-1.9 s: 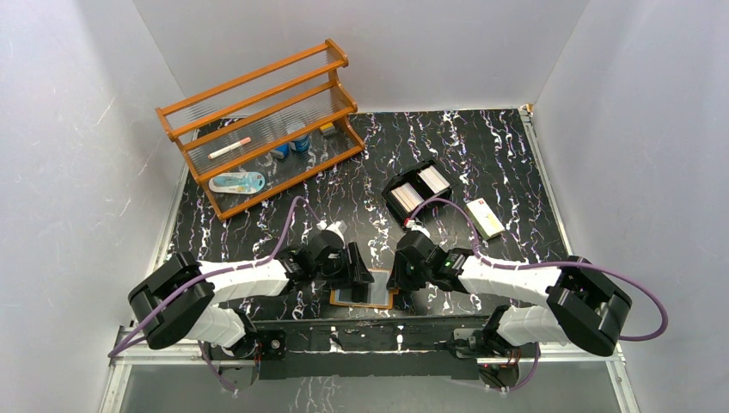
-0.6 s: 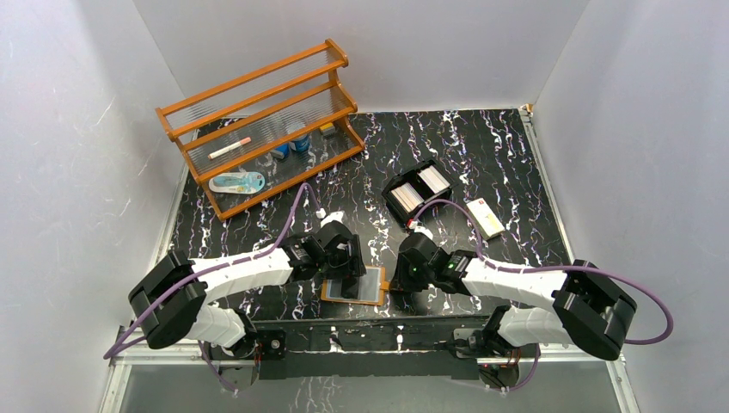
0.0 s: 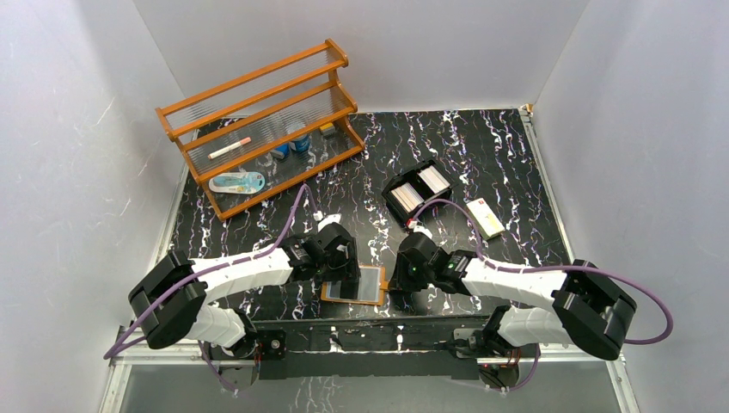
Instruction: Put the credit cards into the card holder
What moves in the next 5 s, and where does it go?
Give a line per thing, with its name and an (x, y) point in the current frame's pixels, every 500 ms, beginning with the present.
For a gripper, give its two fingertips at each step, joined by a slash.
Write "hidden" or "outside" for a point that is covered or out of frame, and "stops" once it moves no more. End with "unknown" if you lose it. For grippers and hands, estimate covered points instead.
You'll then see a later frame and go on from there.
robot's left gripper: (338, 275)/(359, 274) (345, 276)/(365, 273) (351, 276)/(370, 273) (349, 278)/(368, 275) (348, 285)/(367, 281) (349, 289)/(368, 286) (350, 290)/(369, 287) (352, 278)/(363, 279) (347, 291)/(361, 293) (346, 282)/(358, 300) (345, 278)/(355, 305)

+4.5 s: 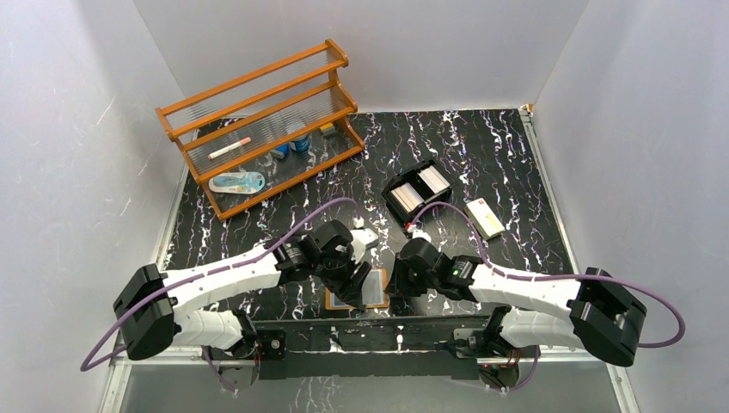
robot's left gripper: (347, 283)/(359, 296) (344, 280)/(356, 304) (348, 275)/(352, 306) (354, 271)/(359, 303) (348, 266)/(367, 288) (340, 288)/(361, 286) (338, 293)/(358, 289) (345, 294)/(365, 290) (348, 294)/(368, 290) (351, 296)/(365, 292) (354, 298)/(363, 294)
robot's right gripper: (386, 290)/(392, 290) (388, 285)/(395, 285) (393, 274)/(400, 275) (395, 274)/(403, 275) (390, 277)/(396, 278) (374, 282)/(379, 283) (369, 283)/(376, 285) stops

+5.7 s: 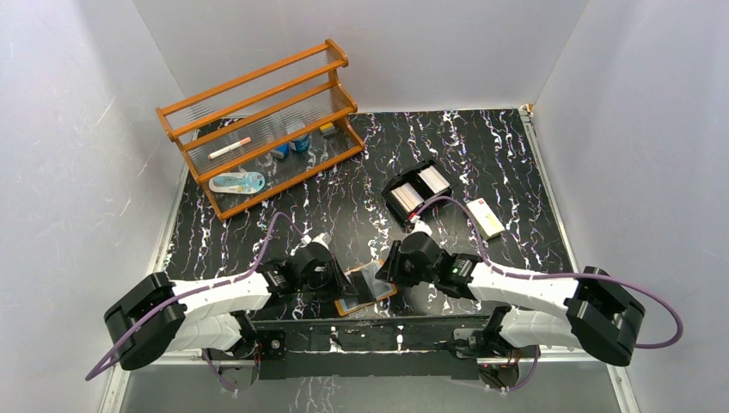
orange card holder: (366, 286) (366, 285) (360, 284) (356, 282) (354, 282) (354, 282) stops
black credit card: (361, 287) (358, 286) (355, 284) (353, 283) (352, 283) (351, 283) (347, 283) (345, 283) stops
robot's left gripper: (356, 291)/(357, 291) (350, 289)/(352, 288) (352, 287)/(353, 286) (352, 285)/(358, 282) (343, 282)/(361, 276) (347, 279)/(366, 273) (356, 276)/(374, 271) (355, 270)/(374, 265) (325, 273)/(348, 264) (323, 279)/(346, 270) (322, 279)/(345, 270)
robot's right gripper: (377, 274)/(385, 276) (394, 273)/(402, 275) (384, 279)/(389, 281) (380, 285)/(385, 286) (388, 284)/(394, 285) (384, 283)/(389, 284) (379, 280)/(383, 280) (385, 280)/(391, 282) (370, 272)/(375, 273) stops

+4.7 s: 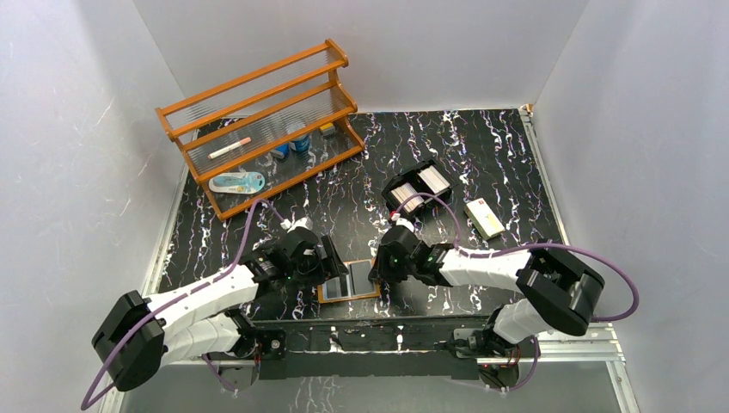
robot's left gripper: (323, 279)/(346, 270) (322, 280)/(345, 270) (324, 279)/(347, 270) (336, 272)/(358, 262) (340, 271)/(361, 262) (318, 255)/(345, 249) (305, 252)/(337, 248) stops
robot's right gripper: (370, 275)/(374, 276) (369, 275)/(374, 276) (369, 275)/(373, 276) (369, 275)/(373, 276) (381, 275)/(386, 275) (399, 219)/(409, 219) (428, 186)/(441, 182) (427, 188)/(440, 182) (434, 183)/(440, 179) stops

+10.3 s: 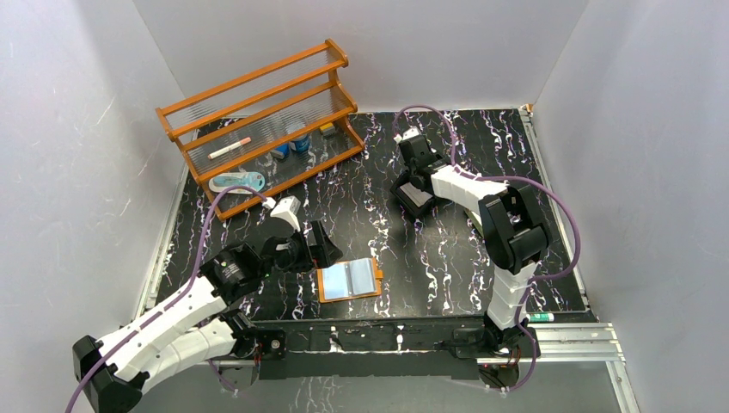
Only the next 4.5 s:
black credit card: hidden hidden hidden hidden (391, 188) (372, 214) (362, 232) (354, 250) (345, 271) (342, 272)
robot's left gripper: (312, 257)/(341, 252) (312, 256)/(341, 252) (313, 257)/(342, 252) (321, 258)/(349, 252) (348, 244)/(362, 234) (357, 228)/(364, 221) (360, 227)/(360, 227) (345, 254)/(346, 253) (340, 266)/(341, 266) (339, 267)/(340, 267)
robot's right gripper: (438, 175)/(440, 174) (436, 176)/(436, 176) (433, 173)/(433, 173) (429, 169)/(429, 169) (393, 196)/(393, 196) (380, 216)/(380, 216) (376, 231)/(376, 232) (380, 244)/(386, 247) (371, 267)/(380, 270) (374, 275)/(380, 275)

